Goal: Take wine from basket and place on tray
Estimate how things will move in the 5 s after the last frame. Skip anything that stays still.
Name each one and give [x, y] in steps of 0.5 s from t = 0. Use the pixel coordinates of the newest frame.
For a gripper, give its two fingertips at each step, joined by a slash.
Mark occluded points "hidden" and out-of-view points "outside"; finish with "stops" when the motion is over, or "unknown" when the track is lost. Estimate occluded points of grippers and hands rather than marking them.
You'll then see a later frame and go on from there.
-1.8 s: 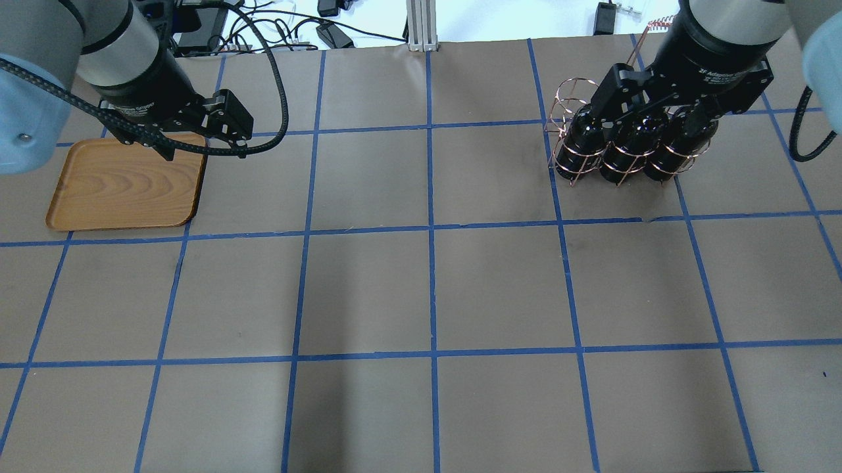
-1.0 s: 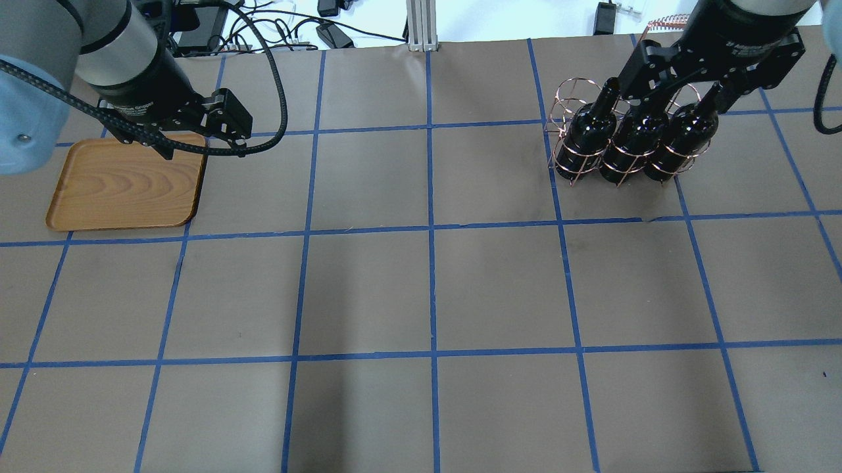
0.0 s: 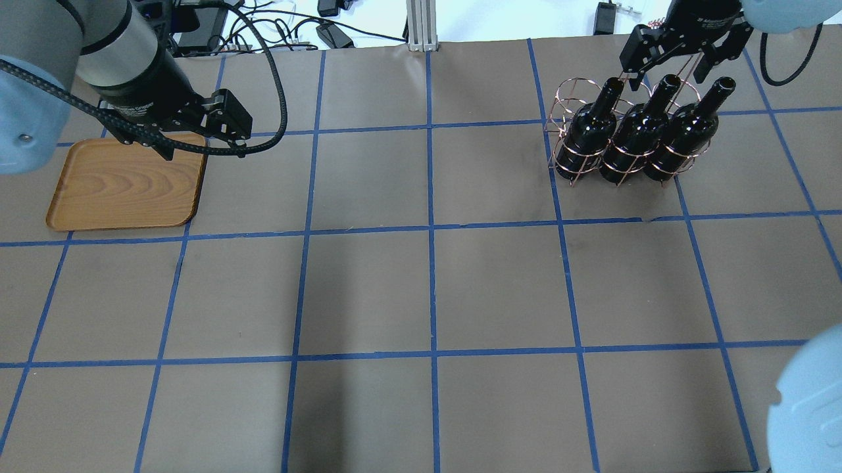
dark wine bottle: [639, 131] [639, 131] [644, 124] [649, 116] [638, 118] [595, 140] [553, 162] [511, 182] [469, 196] [428, 210] [418, 219]
robot's right gripper: [643, 80]/[704, 73] [643, 91]/[698, 83] [652, 93]/[693, 88] [665, 87]/[686, 85] [689, 49]/[713, 47] [709, 50]/[736, 48] [622, 105]/[648, 106] [485, 147]/[508, 150] [423, 170]/[444, 174] [410, 178]/[430, 181] [410, 186]/[430, 189]

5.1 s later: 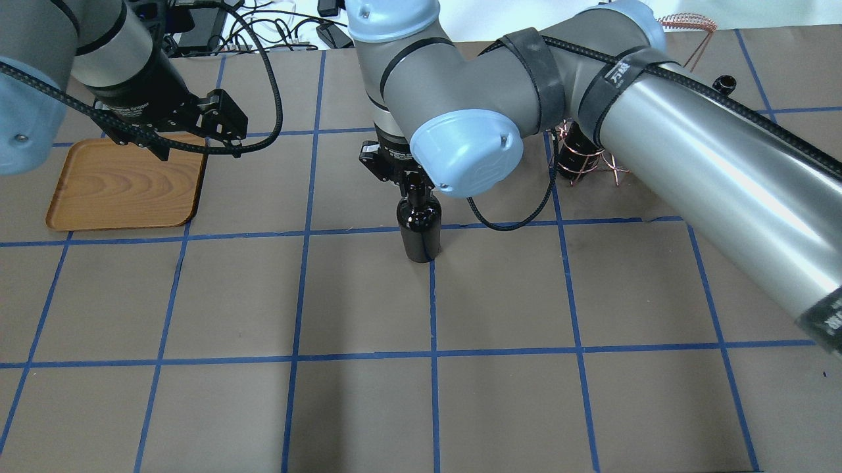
robot's left gripper: [170, 155]/[236, 151] [170, 153]/[236, 150] [165, 156]/[232, 152] [159, 157]/[225, 152] [159, 157]/[225, 152] [177, 153]/[243, 148] [253, 147]/[318, 146] [345, 163]/[406, 161] [387, 181]/[442, 180] [397, 187]/[435, 187] [401, 185]/[423, 186]
robot's right gripper: [410, 187]/[430, 190] [409, 185]/[429, 188] [406, 184]/[425, 187] [400, 181]/[429, 186] [393, 158]/[456, 169] [464, 140]/[535, 145] [553, 144]/[632, 142] [561, 142]/[640, 139] [560, 128]/[639, 125] stops

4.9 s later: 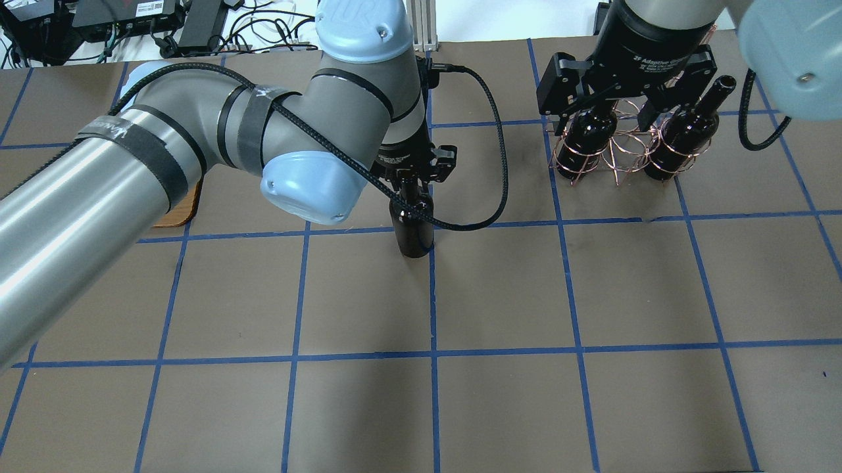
dark wine bottle: [412, 214] [411, 207] [329, 164] [246, 140] [173, 142] [100, 144] [97, 144] [98, 148] stops
robot's left gripper: [396, 184]/[427, 185] [398, 180]/[419, 181] [323, 126]/[344, 128] [172, 83]/[192, 86] [67, 98]/[87, 100] [45, 104]/[63, 106] [47, 106]/[65, 109] [48, 110]/[64, 112] [46, 114]/[64, 117] [15, 107]/[62, 112] [2, 96]/[65, 96]

